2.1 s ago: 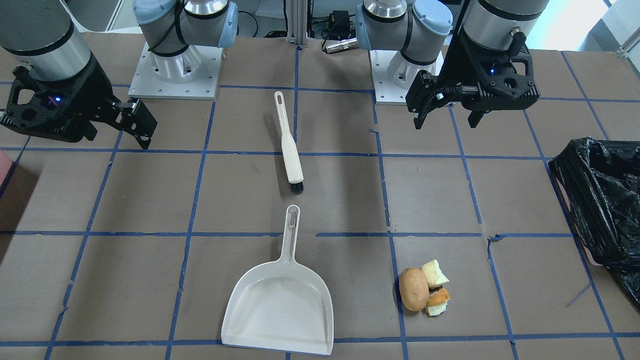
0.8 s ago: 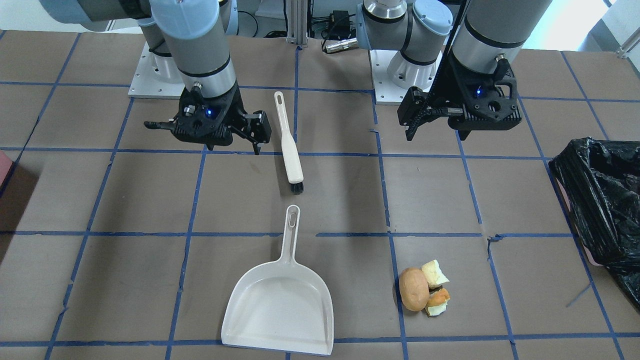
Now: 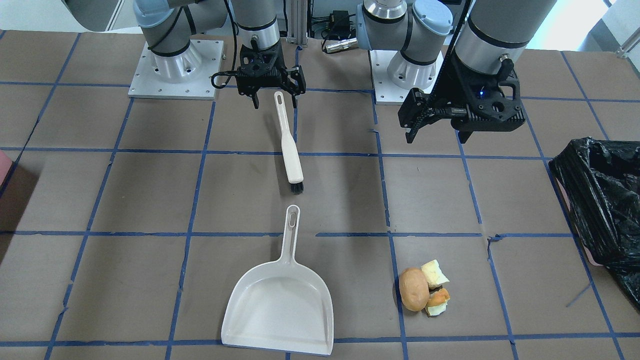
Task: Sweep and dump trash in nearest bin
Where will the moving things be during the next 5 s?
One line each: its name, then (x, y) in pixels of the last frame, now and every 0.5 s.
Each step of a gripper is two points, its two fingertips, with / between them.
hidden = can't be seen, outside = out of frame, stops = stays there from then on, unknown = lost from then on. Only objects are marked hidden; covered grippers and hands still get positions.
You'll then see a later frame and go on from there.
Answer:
robot's left gripper: (457, 140)/(409, 140) (456, 141)/(408, 141) (452, 147)/(406, 147) (423, 173)/(378, 169) (383, 195)/(338, 186) (345, 228)/(303, 217) (311, 234)/(272, 225) (307, 236)/(268, 227) (307, 234)/(269, 226) (308, 232)/(271, 224) (308, 229)/(272, 221)
robot's right gripper: (294, 108)/(259, 108) (291, 111)/(258, 113) (299, 117)/(267, 120) (306, 122)/(275, 126) (301, 124)/(269, 128) (296, 128)/(264, 131) (287, 137)/(253, 139) (268, 124)/(231, 125) (272, 114)/(238, 116) (284, 111)/(251, 114) (289, 116)/(257, 119)

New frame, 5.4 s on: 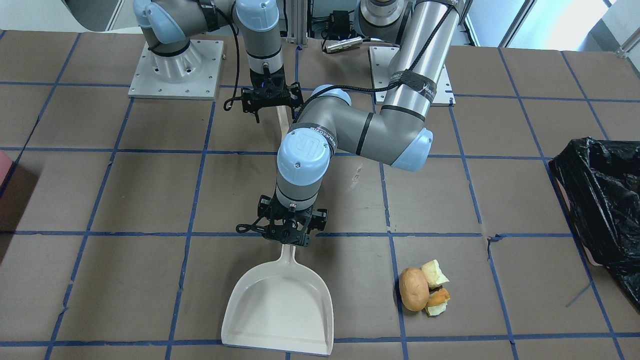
white hand brush: (289, 143) (289, 143) (289, 143) (289, 143) (289, 143) (289, 143) (289, 146) (291, 160) (293, 175) (299, 200) (322, 267)
white dustpan: (280, 295) (274, 296) (270, 296) (286, 301) (334, 297) (384, 278) (430, 261) (463, 257) (495, 252) (520, 253) (512, 273)
robot's left gripper: (306, 228)/(273, 221) (300, 227)/(277, 222) (295, 228)/(282, 225) (310, 230)/(296, 227) (361, 226)/(347, 221) (422, 209)/(407, 202) (488, 190)/(474, 180) (538, 184)/(525, 174) (574, 182)/(562, 171) (592, 215)/(581, 203) (583, 236)/(573, 224)
robot's right gripper: (292, 118)/(260, 122) (297, 117)/(265, 120) (301, 119)/(270, 123) (301, 120)/(270, 124) (300, 118)/(270, 122) (298, 117)/(268, 121) (291, 123)/(277, 125) (291, 126)/(282, 127) (298, 132)/(289, 134) (300, 162)/(288, 163) (324, 220)/(312, 221)

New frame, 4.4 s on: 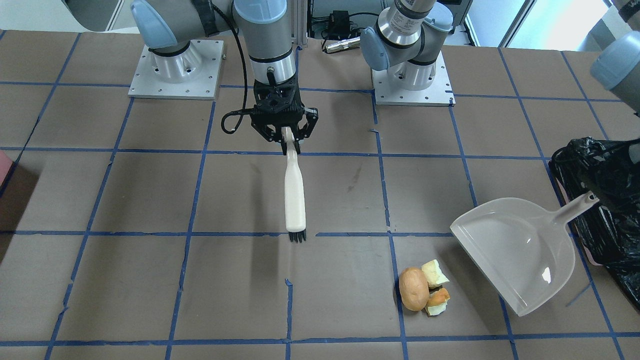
white hand brush: (294, 186) (318, 256) (336, 300) (354, 342) (361, 337) (368, 331) (361, 317) (347, 297) (381, 277) (415, 257) (444, 239)
white dustpan: (521, 249) (514, 271) (500, 274) (485, 276) (478, 274) (471, 273) stops
brown potato: (414, 289) (414, 289) (414, 289) (414, 289) (403, 292) (392, 295) (389, 295) (395, 293) (422, 290) (448, 288) (471, 286)
pale yellow food chunk: (434, 273) (434, 273) (434, 273) (434, 273) (428, 273) (421, 273) (418, 273) (420, 272) (433, 266) (447, 260) (457, 255)
bread piece with orange crust: (437, 301) (437, 301) (437, 301) (437, 301) (432, 302) (427, 303) (425, 304) (427, 304) (440, 306) (454, 308) (465, 311)
robot's left gripper: (591, 206)/(580, 194) (585, 234)/(575, 222) (571, 241)/(563, 229) (554, 247)/(546, 234) (542, 245)/(534, 233) (538, 245)/(531, 233) stops
robot's right gripper: (298, 153)/(287, 154) (318, 208)/(306, 208) (335, 252)/(323, 252) (354, 285)/(342, 286) (373, 290)/(361, 291) (373, 288)/(362, 288) (358, 267)/(347, 268) (345, 251)/(334, 252) (372, 235)/(361, 235) (419, 223)/(408, 223) (446, 201)/(435, 200)

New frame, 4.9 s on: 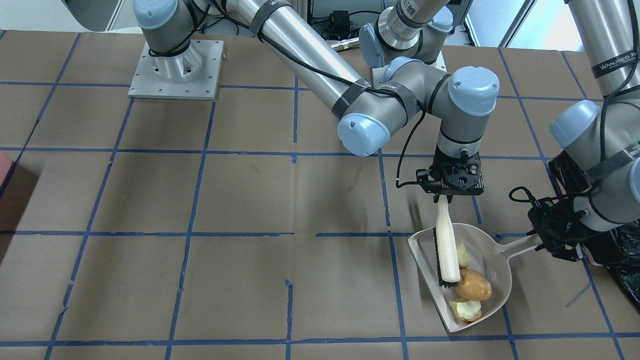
white hand brush: (445, 239) (433, 240) (415, 248) (374, 257) (315, 247) (272, 217) (268, 197) (264, 176) (278, 170) (296, 165) (299, 163)
white dustpan: (467, 272) (459, 277) (456, 281) (460, 284) (471, 288) (493, 290) (535, 285) (577, 281) (604, 243) (629, 200) (636, 164)
brown potato: (472, 286) (460, 290) (457, 293) (463, 296) (476, 300) (500, 302) (544, 297) (588, 292) hidden hidden hidden
pale yellow food chunk: (459, 254) (440, 260) (432, 261) (435, 262) (444, 268) (463, 271) (500, 270) (537, 268) (577, 237) (618, 200) (629, 168)
bread piece with orange crust: (466, 310) (457, 316) (455, 320) (463, 323) (478, 328) (506, 330) (556, 326) (606, 321) hidden hidden hidden
robot's left gripper: (535, 247)/(528, 234) (524, 252)/(517, 239) (518, 254)/(510, 241) (521, 253)/(513, 241) (530, 253)/(521, 241) (539, 251)/(529, 240) (568, 240)/(556, 230) (613, 223)/(599, 214) outside outside outside
robot's right gripper: (445, 202)/(434, 202) (435, 196)/(424, 196) (419, 206)/(408, 206) (381, 216)/(369, 216) (319, 204)/(307, 204) (270, 168)/(258, 167) (238, 135)/(227, 133) (267, 136)/(256, 135) (301, 141)/(291, 141) (303, 136)/(294, 137) (300, 134)/(291, 134)

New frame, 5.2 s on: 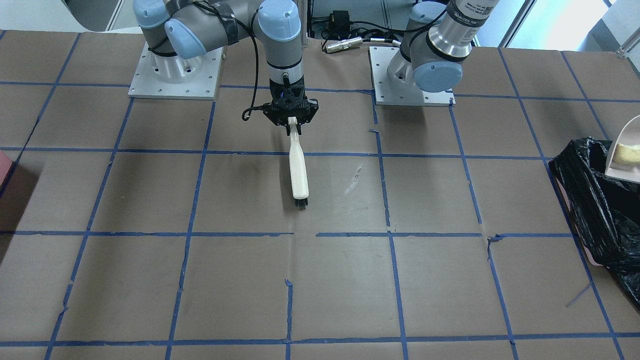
white hand brush: (297, 162) (293, 160) (289, 159) (288, 159) stops
white dustpan: (634, 150) (632, 152) (630, 153) (631, 151) (633, 145) (635, 143) (636, 146) (638, 150) (623, 191) (604, 238) (534, 274)
pale yellow food chunk: (627, 155) (622, 158) (618, 160) (619, 167) (629, 192) (636, 209) hidden hidden hidden hidden hidden
robot's left gripper: outside outside outside outside outside outside outside outside outside outside (583, 205)/(564, 198)
robot's right gripper: (298, 134)/(289, 134) (295, 133)/(286, 133) (292, 132)/(283, 132) (292, 132)/(283, 132) (293, 135)/(284, 136) (300, 136)/(276, 137) (302, 138)/(269, 138) (268, 126)/(229, 125) (235, 120)/(185, 116) (189, 134)/(133, 126) (156, 136)/(100, 126)

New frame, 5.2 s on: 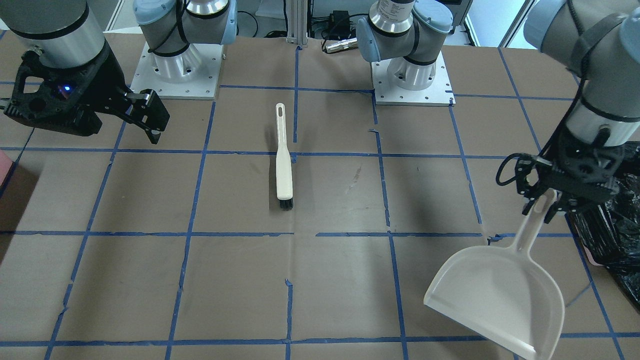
white dustpan: (501, 290) (436, 297) (370, 304) (323, 299) (301, 294) (288, 291) (276, 287) stops
robot's left gripper: (543, 220)/(524, 213) (464, 239)/(447, 234) (399, 238)/(383, 232) (356, 232)/(341, 227) (321, 232)/(306, 228) (308, 225)/(294, 223) (298, 222)/(283, 219) (296, 220)/(279, 216) (343, 222)/(301, 217) (418, 184)/(373, 181) (467, 127)/(418, 126)
robot's right gripper: (154, 139)/(100, 129) (149, 142)/(92, 134) (165, 144)/(110, 141) (170, 148)/(115, 145) (174, 148)/(121, 145) (178, 147)/(125, 145) (179, 148)/(126, 146) (178, 148)/(125, 146) (178, 147)/(125, 145) (178, 148)/(125, 146) (174, 156)/(121, 153)

